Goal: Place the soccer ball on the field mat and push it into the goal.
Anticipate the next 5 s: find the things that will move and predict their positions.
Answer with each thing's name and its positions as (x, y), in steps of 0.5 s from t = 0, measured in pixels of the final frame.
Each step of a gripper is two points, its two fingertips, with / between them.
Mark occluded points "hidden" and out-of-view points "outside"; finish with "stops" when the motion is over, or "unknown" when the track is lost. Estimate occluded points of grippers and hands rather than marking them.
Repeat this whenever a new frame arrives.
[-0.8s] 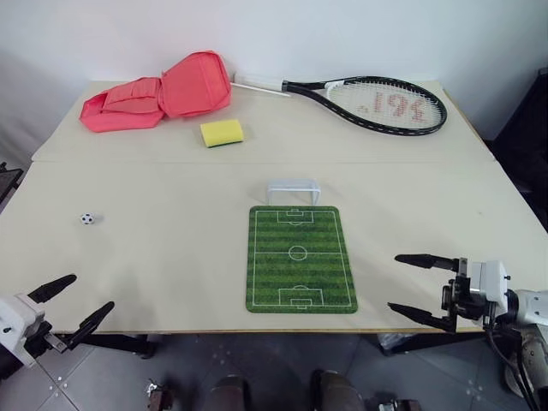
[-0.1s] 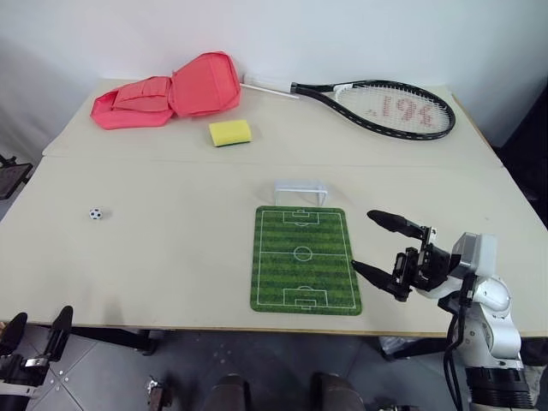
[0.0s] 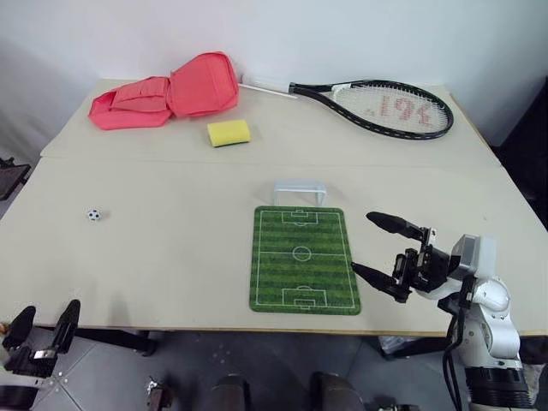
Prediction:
small soccer ball: (93, 215) (87, 219) (81, 222) (83, 221) (217, 245) (290, 282) (303, 294) (302, 293) (300, 292) (304, 290) (304, 283)
left gripper: (33, 307)/(78, 300) (39, 216)/(83, 208) (65, 217)/(105, 212) (81, 215)/(96, 212) (222, 238)/(228, 250) (297, 275)/(301, 291) (312, 288)/(314, 303) (300, 283)/(301, 306) (284, 277)/(284, 309) (252, 292)/(252, 327) (277, 282)/(277, 306)
right gripper: (366, 215)/(350, 263) (368, 232)/(355, 278) (362, 237)/(348, 283) (356, 227)/(339, 272) (395, 245)/(385, 294) (437, 262)/(427, 310) (443, 274)/(432, 324) (436, 273)/(425, 323) (429, 270)/(419, 319) (421, 265)/(411, 313) (427, 274)/(416, 321)

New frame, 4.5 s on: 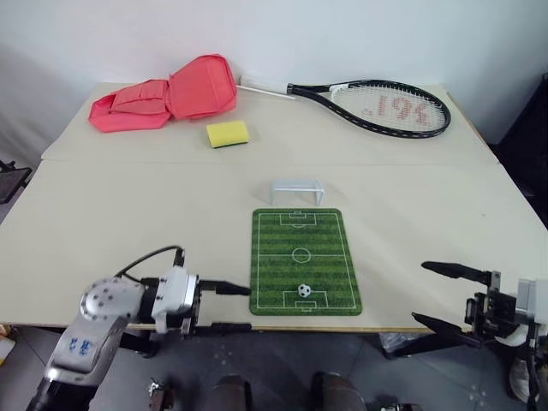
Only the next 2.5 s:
small soccer ball: (304, 290) (304, 283) (305, 275) (304, 259) (304, 229) (308, 211)
left gripper: (252, 292)/(252, 327) (277, 282)/(277, 306) (302, 272)/(302, 286) (314, 242)/(315, 247) (230, 209)/(233, 214) (155, 236)/(159, 241)
right gripper: (421, 265)/(411, 313) (427, 274)/(416, 321) (434, 283)/(421, 329) (439, 289)/(423, 334) (447, 256)/(416, 286) (434, 221)/(402, 250)

